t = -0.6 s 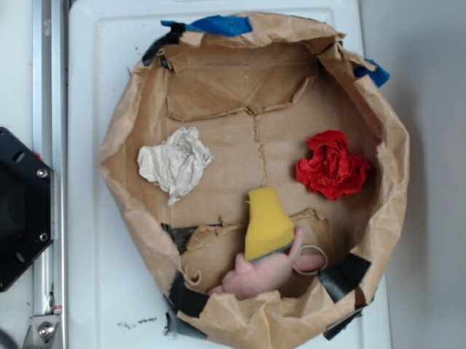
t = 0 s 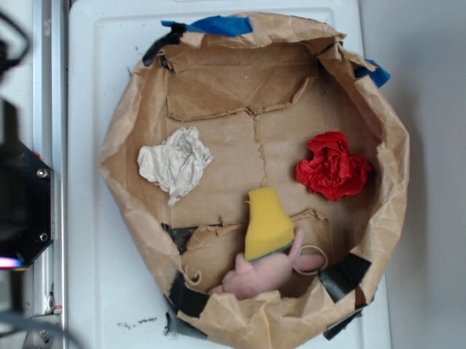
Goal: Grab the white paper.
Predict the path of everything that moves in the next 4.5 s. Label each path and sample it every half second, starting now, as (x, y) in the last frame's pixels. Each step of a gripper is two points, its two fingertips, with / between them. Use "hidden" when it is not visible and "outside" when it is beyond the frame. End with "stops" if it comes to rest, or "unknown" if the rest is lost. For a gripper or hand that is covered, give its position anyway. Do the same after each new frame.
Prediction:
crumpled white paper: (175, 163) hidden hidden (175, 163) (175, 163) (175, 163) (176, 163) (178, 162) (179, 163) (146, 164)
robot's right gripper: (32, 151)/(33, 272) (242, 127)/(245, 230) (210, 98)/(194, 186) (187, 95)/(175, 172) (176, 103)/(165, 174) (196, 129)/(188, 192) (197, 128)/(190, 188) (198, 138)/(193, 176) (202, 141)/(198, 175) (163, 131)/(164, 174)

